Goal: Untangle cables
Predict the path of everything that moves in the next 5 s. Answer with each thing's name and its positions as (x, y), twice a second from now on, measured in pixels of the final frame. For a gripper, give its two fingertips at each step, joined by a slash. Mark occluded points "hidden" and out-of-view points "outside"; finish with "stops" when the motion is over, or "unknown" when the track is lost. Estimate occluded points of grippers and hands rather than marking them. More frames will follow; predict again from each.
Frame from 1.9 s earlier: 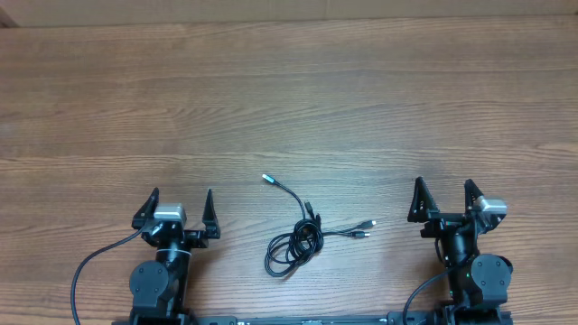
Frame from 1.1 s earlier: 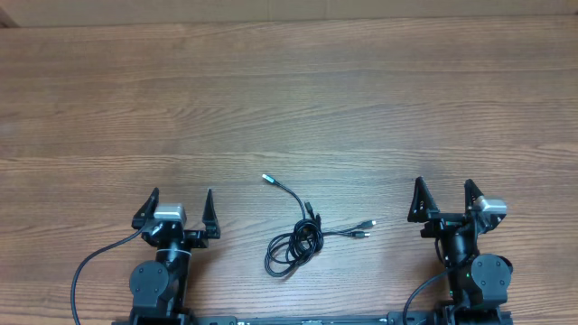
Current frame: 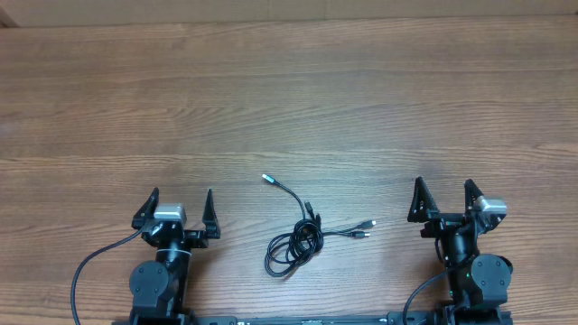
robot's left gripper: (160, 189)/(208, 190) (160, 189)/(208, 190) (170, 191)/(215, 192) (170, 193)/(217, 197) (198, 169)/(242, 186) (259, 170)/(288, 202) (288, 182)/(308, 218) (299, 199)/(314, 229) (304, 204)/(315, 227) (303, 211)/(312, 229) (306, 225)/(306, 226)

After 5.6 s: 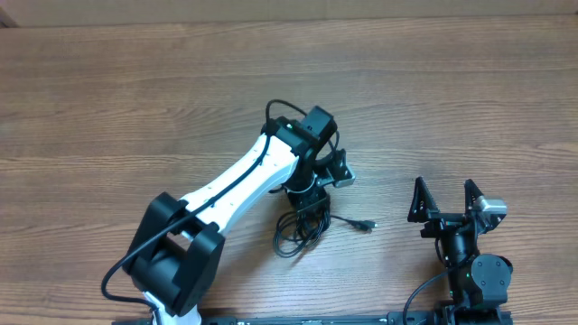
tangled black cable bundle: (310, 218) (311, 201) (317, 179) (327, 162) (355, 158) (377, 152) (387, 170) (381, 176) (376, 186) (360, 195) (346, 199)
robot's left gripper: (311, 207)/(312, 207) (316, 185)/(316, 185) (316, 159)/(316, 159) (323, 139)/(324, 140) (350, 135)/(350, 135) (372, 130)/(372, 130) (388, 150)/(388, 150) (375, 156)/(375, 157) (365, 169)/(365, 169) (339, 179)/(339, 180) (313, 186)/(313, 186)
robot's right gripper: (422, 179)/(466, 181) (425, 178)/(469, 181) (427, 177)/(470, 182) (423, 184)/(458, 186) (416, 164)/(446, 173) (407, 157)/(411, 171) (431, 146)/(427, 159) (435, 170)/(435, 170) (462, 196)/(462, 196) (469, 204)/(469, 204) (470, 208)/(470, 208)

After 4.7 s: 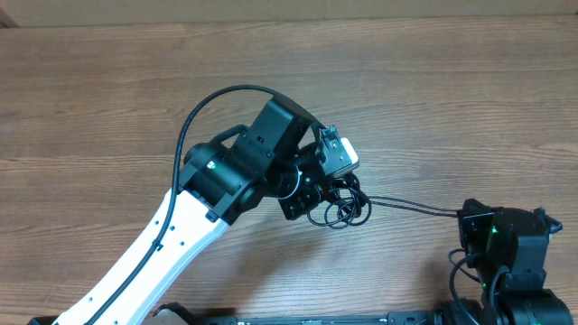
tangled black cable bundle: (352, 200) (334, 195) (317, 185) (328, 166) (356, 159) (368, 173) (377, 177) (381, 182) (385, 160) (390, 153) (395, 166)
robot's left gripper: (325, 185)/(325, 185) (305, 188)/(305, 189) (284, 174)/(284, 174) (301, 144)/(301, 144) (346, 148)/(346, 148) (357, 176)/(357, 177) (367, 174)/(367, 174) (372, 183)/(372, 183) (377, 133)/(377, 133) (375, 131)/(375, 132) (391, 162)/(391, 163)
robot's right gripper: (470, 206)/(470, 206) (469, 210)/(469, 210) (485, 199)/(489, 226) (445, 166)/(466, 187) (409, 167)/(438, 172) (411, 163)/(435, 172) (413, 161)/(433, 174) (416, 161)/(428, 182) (415, 164)/(435, 177) (401, 174)/(429, 173) (416, 171)/(445, 179)

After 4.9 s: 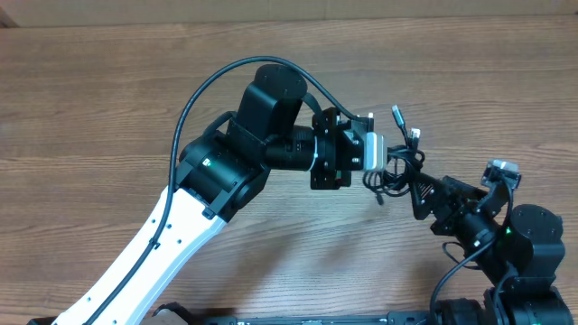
tangled black cable bundle: (394, 165) (401, 168) (406, 167) (406, 158) (388, 148) (358, 127) (333, 118) (309, 108) (310, 94) (367, 92) (416, 106)
robot's left gripper: (388, 156)/(388, 156) (394, 172)/(394, 172) (392, 168)/(392, 168) (390, 152)/(390, 152) (376, 138)/(376, 138) (334, 108)/(334, 108) (335, 111)/(335, 111) (303, 92)/(303, 92) (282, 68)/(282, 68) (349, 74)/(349, 74) (402, 93)/(402, 93)
robot's right gripper: (412, 172)/(443, 179) (430, 173)/(455, 192) (429, 171)/(452, 197) (432, 171)/(457, 202) (422, 172)/(460, 194) (416, 167)/(451, 188) (383, 179)/(417, 176) (398, 166)/(431, 178) (388, 149)/(399, 165) (387, 148)/(385, 175) (388, 144)/(385, 170)

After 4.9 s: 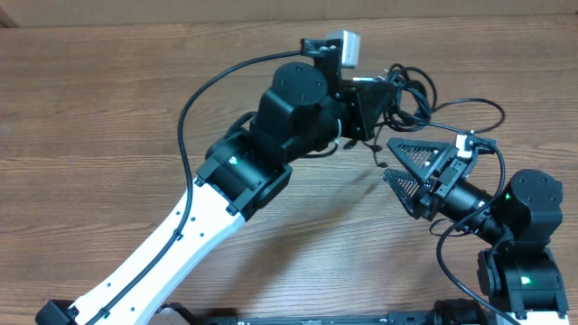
tangled black cable bundle: (411, 105) (435, 113) (433, 103) (414, 88) (419, 107) (419, 107) (419, 107) (409, 100) (403, 97) (411, 103) (419, 95)
robot's left gripper: (391, 88)/(391, 88) (422, 106)/(423, 106) (424, 87)/(424, 87) (403, 71)/(403, 71) (405, 86)/(405, 86) (405, 86)/(405, 86) (404, 91)/(404, 91) (399, 88)/(400, 88) (389, 79)/(390, 79) (398, 87)/(398, 87) (406, 94)/(406, 94)
robot's right gripper: (389, 145)/(386, 171) (386, 136)/(384, 162) (382, 158)/(382, 158) (380, 149)/(386, 159) (391, 133)/(398, 133) (397, 133)/(398, 133) (398, 131)/(401, 132) (398, 143)/(398, 143) (404, 144)/(412, 147) (394, 134)/(408, 136) (413, 116)/(419, 120)

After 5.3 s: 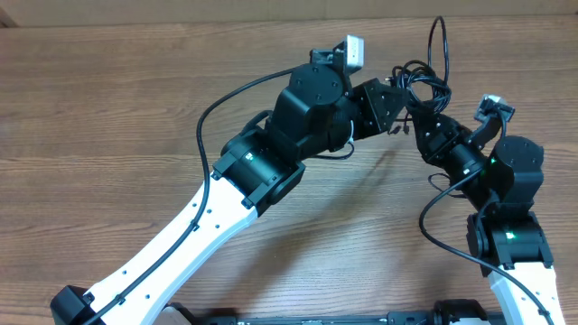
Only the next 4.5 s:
tangled black cable bundle: (424, 88) (417, 103) (395, 107) (331, 79) (297, 73) (263, 67) (303, 101) (338, 130) stops
robot's left gripper: (407, 96)/(407, 96) (410, 101)/(410, 101) (379, 76)/(379, 76) (297, 38)/(297, 38) (238, 24)/(238, 24) (202, 18)/(202, 18) (198, 17)/(198, 17) (200, 27)/(201, 27) (286, 103)/(290, 107) (335, 119)/(344, 134)
robot's right gripper: (416, 110)/(422, 113) (415, 131)/(415, 131) (427, 160)/(427, 160) (428, 165)/(428, 165) (428, 164)/(428, 164) (428, 167)/(428, 167) (432, 172)/(432, 172) (439, 180)/(445, 184) (424, 172)/(447, 187) (417, 166)/(452, 193)

